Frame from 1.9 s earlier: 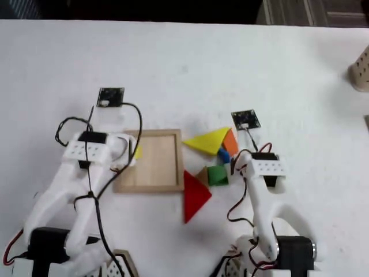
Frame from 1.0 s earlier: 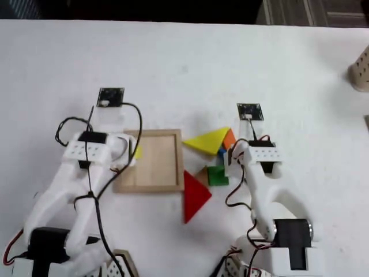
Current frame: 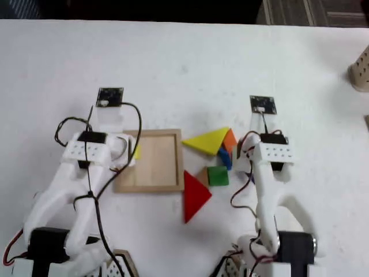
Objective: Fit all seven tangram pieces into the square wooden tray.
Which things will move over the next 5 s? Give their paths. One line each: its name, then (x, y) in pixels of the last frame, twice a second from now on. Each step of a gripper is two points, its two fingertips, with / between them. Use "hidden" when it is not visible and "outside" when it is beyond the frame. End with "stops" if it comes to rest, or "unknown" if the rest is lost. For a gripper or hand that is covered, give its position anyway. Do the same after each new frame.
purple triangle: (255, 175) hidden hidden hidden hidden (159, 153) hidden hidden hidden hidden (159, 156)
left gripper: (135, 152)/(129, 159) (104, 145)/(98, 153) (89, 141)/(85, 149) (89, 141)/(85, 149) (102, 139)/(97, 147) (124, 136)/(118, 144) (182, 162)/(174, 167) (169, 160)/(161, 163) (174, 155)/(167, 159) (164, 159)/(156, 162) (155, 161)/(148, 163)
right gripper: (247, 171)/(263, 172) (208, 174)/(223, 168) (168, 160)/(182, 154) (154, 157)/(168, 148) (168, 147)/(185, 140) (194, 131)/(214, 125) (225, 118)/(247, 118) stops

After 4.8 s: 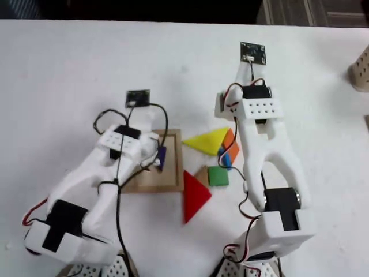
purple triangle: (159, 156) hidden hidden (164, 151) (168, 143) stops
small blue triangle: (225, 158) (225, 158) (225, 158) (225, 158) (225, 158) (225, 158) (225, 158) (225, 158) (225, 159) (221, 165) (221, 163)
left gripper: (153, 157)/(146, 160) (159, 166)/(151, 169) (159, 167)/(152, 170) (156, 158)/(149, 160) (163, 148)/(156, 151) (146, 142)/(139, 145) (132, 136)/(125, 140) (129, 136)/(122, 140) stops
right gripper: (225, 118)/(247, 118) (224, 119)/(247, 119) (224, 119)/(247, 119) (224, 120)/(247, 120) (231, 121)/(253, 122) (232, 122)/(254, 123) (231, 124)/(253, 125) (223, 134)/(244, 131) (221, 148)/(240, 144) (219, 157)/(238, 149) (220, 152)/(239, 145)

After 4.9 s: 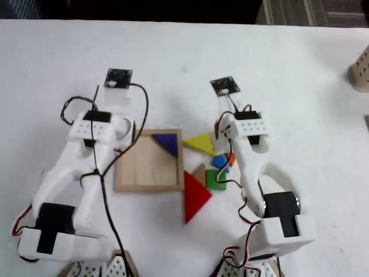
orange parallelogram: (230, 150) (230, 149) (230, 148) (233, 152) hidden (167, 156) (162, 154) (161, 153) hidden hidden hidden
large yellow triangle: (208, 142) (207, 142) (207, 141) (207, 135) (208, 134) (208, 134) hidden (208, 134) stops
left gripper: (128, 136)/(121, 140) (127, 136)/(119, 140) (126, 136)/(119, 140) (122, 135)/(114, 139) (113, 132)/(105, 136) (106, 130)/(98, 135) (115, 130)/(107, 135) (145, 151)/(138, 154) (163, 164)/(156, 167) (171, 168)/(164, 171) (157, 153)/(149, 157)
right gripper: (220, 151)/(239, 145) (221, 154)/(238, 145) (222, 155)/(237, 145) (225, 156)/(240, 147) (183, 161)/(197, 151) (161, 161)/(176, 150) (185, 154)/(203, 143) (206, 154)/(227, 148) (222, 153)/(243, 150) (234, 152)/(255, 150) (234, 152)/(255, 150)

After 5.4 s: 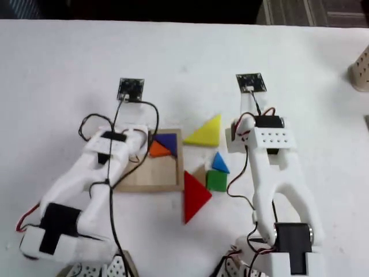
orange parallelogram: (154, 148) (154, 154) (155, 161) (161, 164) hidden hidden (146, 165) hidden hidden hidden hidden
left gripper: (144, 148)/(137, 152) (144, 153)/(136, 156) (148, 159)/(140, 161) (154, 174)/(146, 177) (165, 180)/(158, 184) (173, 181)/(166, 185) (164, 169)/(156, 173) (153, 166)/(145, 169) (148, 173)/(140, 176) (144, 177)/(136, 180) (143, 168)/(135, 171)

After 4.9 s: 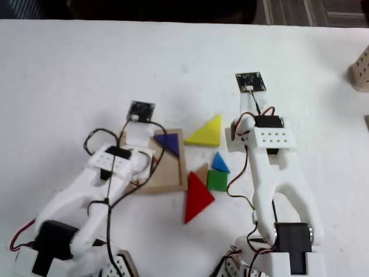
orange parallelogram: hidden (144, 154) (142, 148) (142, 152) (142, 156) hidden hidden (137, 150) (140, 152) (147, 154) (158, 158)
left gripper: (143, 169)/(135, 172) (142, 166)/(135, 169) (135, 156)/(128, 160) (135, 156)/(128, 160) (136, 157)/(128, 161) (149, 160)/(141, 165) (151, 165)/(143, 170) (135, 168)/(127, 172) (129, 160)/(122, 164) (142, 152)/(134, 156) (154, 156)/(147, 159)

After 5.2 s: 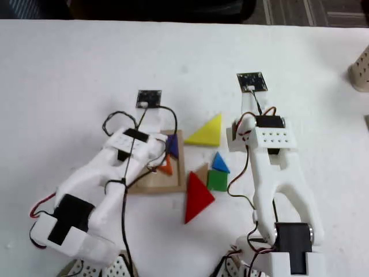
orange parallelogram: (163, 160) (173, 167) stops
left gripper: (160, 158)/(152, 161) (170, 162)/(162, 165) (171, 162)/(163, 165) (142, 149)/(135, 154) (121, 137)/(115, 145) (117, 128)/(112, 137) (117, 128)/(112, 137) (117, 129)/(112, 138) stops
right gripper: (234, 152)/(255, 150) (234, 152)/(255, 150) (234, 152)/(255, 150) (234, 152)/(255, 150) (228, 155)/(249, 152) (211, 165)/(231, 159) (212, 169)/(231, 162) (212, 170)/(229, 163) (212, 170)/(228, 163) (212, 170)/(227, 163) (202, 162)/(218, 156)

